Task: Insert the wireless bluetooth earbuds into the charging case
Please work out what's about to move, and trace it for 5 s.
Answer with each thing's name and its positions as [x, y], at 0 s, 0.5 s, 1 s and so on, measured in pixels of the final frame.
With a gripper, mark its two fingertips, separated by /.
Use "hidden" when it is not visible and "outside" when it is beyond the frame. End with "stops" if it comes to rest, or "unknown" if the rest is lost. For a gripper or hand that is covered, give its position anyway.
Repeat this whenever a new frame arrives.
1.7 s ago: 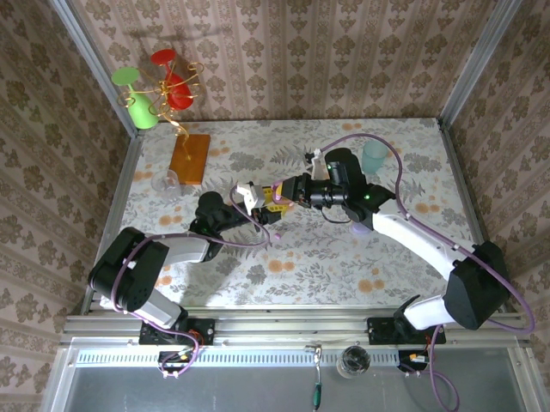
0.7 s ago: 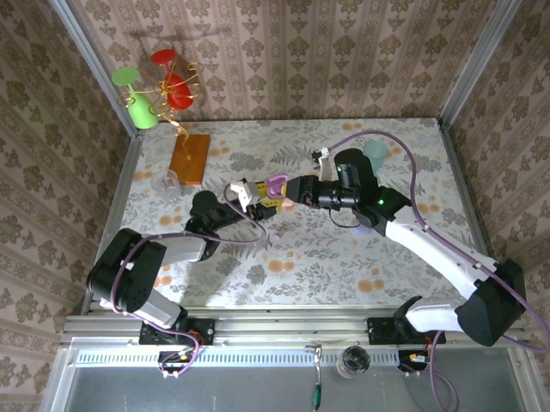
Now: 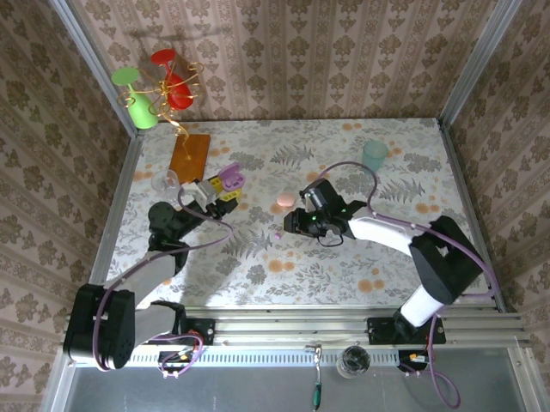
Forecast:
purple earbud charging case: [231, 178] [232, 180] [232, 182] [233, 182] [234, 182] [234, 181] [235, 179] [236, 179] [238, 180] [243, 184] [247, 187]
small purple earbud: [278, 236] [278, 236] [278, 236] hidden hidden hidden [279, 244] [279, 246] [279, 247] hidden hidden
robot's left gripper: [233, 179]/[240, 188] [232, 182]/[239, 190] [233, 183]/[240, 192] [235, 184]/[241, 193] [236, 185]/[243, 194] [236, 185]/[243, 193] [236, 181]/[242, 190] [237, 182]/[243, 191] [239, 182]/[246, 191] [243, 184]/[249, 193] [249, 191]/[253, 201]
robot's right gripper: [285, 226]/[294, 228] [267, 221]/[277, 222] [263, 225]/[272, 225] [270, 236]/[279, 235] [276, 248]/[284, 247] [265, 228]/[275, 227] [267, 238]/[276, 236] [273, 245]/[281, 244] [276, 245]/[281, 244] [280, 233]/[284, 232] [270, 197]/[273, 195]

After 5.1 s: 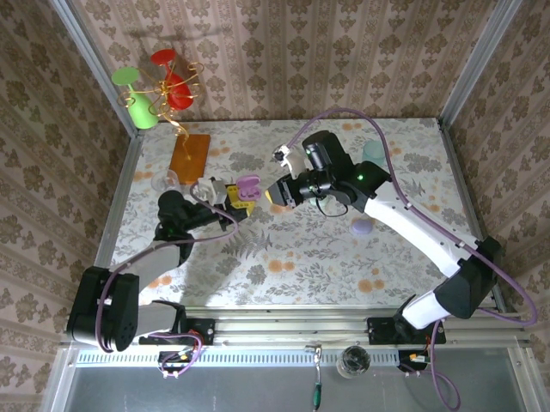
robot's left gripper: [251, 192]/[254, 201] [254, 194]/[256, 204] [255, 194]/[257, 204] [255, 194]/[257, 204] [255, 194]/[257, 203] [255, 193]/[257, 202] [254, 193]/[257, 202] [254, 193]/[257, 203] [253, 189]/[256, 199] [257, 186]/[261, 195] [257, 181]/[261, 190]
robot's right gripper: [267, 194]/[271, 192] [261, 196]/[264, 193] [259, 194]/[262, 192] [256, 190]/[260, 188] [255, 193]/[260, 189] [257, 190]/[265, 184] [250, 174]/[259, 169] [246, 187]/[255, 182] [260, 177]/[275, 177] [253, 172]/[263, 181] [255, 177]/[261, 185]

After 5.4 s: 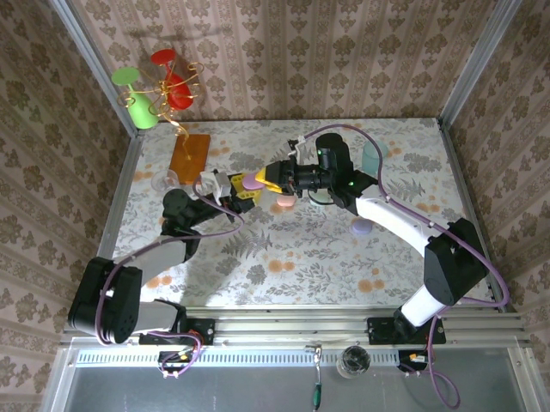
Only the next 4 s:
purple earbud charging case: [253, 182] [266, 184] [291, 202] [306, 221] [312, 226] stops
robot's left gripper: [256, 180]/[260, 190] [248, 179]/[263, 207] [261, 204]/[274, 234] [266, 212]/[277, 242] [234, 188]/[256, 210] [178, 196]/[208, 202] [168, 199]/[198, 200] [169, 192]/[199, 193] [170, 193]/[199, 194]
robot's right gripper: [258, 178]/[261, 182] [270, 180]/[273, 184] [299, 196]/[303, 200] [308, 220]/[312, 223] [317, 202]/[338, 210] [362, 193]/[394, 192] [370, 190]/[400, 192] [368, 188]/[398, 188] [368, 187]/[398, 188]

